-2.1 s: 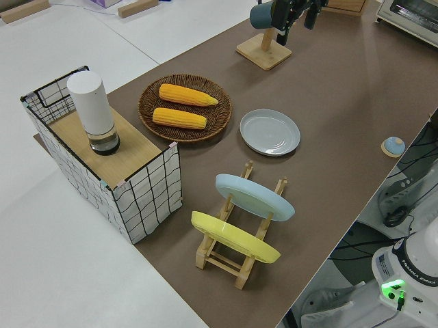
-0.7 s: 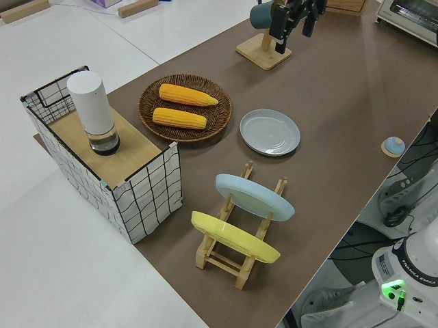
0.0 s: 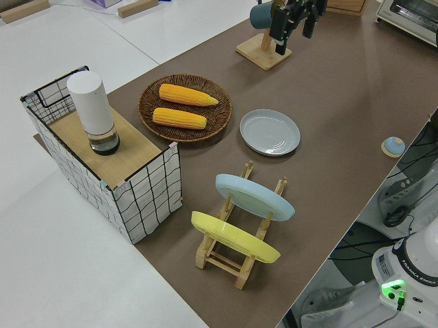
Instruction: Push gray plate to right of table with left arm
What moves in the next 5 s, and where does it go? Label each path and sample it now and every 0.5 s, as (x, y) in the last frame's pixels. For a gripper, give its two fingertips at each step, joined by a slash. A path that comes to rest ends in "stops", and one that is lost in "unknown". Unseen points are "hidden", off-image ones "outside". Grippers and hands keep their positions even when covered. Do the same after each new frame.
black robot gripper: (280, 54)/(307, 37) (279, 61)/(305, 43) (277, 68)/(303, 50) (274, 76)/(299, 57) (268, 88)/(292, 70) (261, 107)/(284, 88) (255, 125)/(276, 107) (250, 140)/(271, 122) (247, 154)/(268, 135) (245, 161)/(265, 144) (246, 162)/(263, 148)

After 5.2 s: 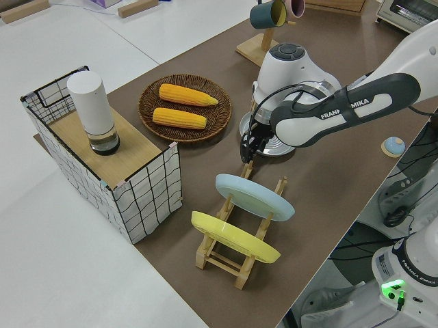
gray plate: (270, 133) (271, 133) (272, 134) (285, 122) (299, 110) (312, 99) (326, 91) (340, 82) (345, 80) (347, 78) (349, 77)
black robot gripper: (246, 162)/(262, 150) (250, 156)/(260, 149) (255, 150)/(257, 148) (270, 138)/(273, 135) (286, 125)/(289, 123) (302, 114)/(304, 111) (319, 106)/(321, 103) (335, 98)/(338, 95) (339, 94)/(343, 90) (340, 91)/(346, 85) (338, 85)/(346, 78)

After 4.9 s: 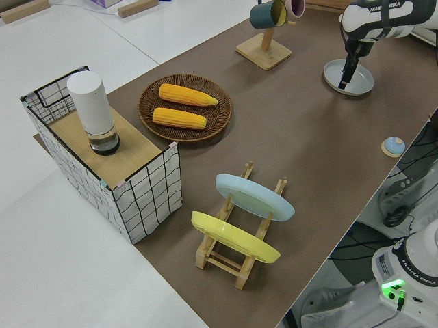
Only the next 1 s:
black robot gripper: (341, 88)/(348, 81) (317, 67)/(329, 58) (293, 47)/(310, 35)

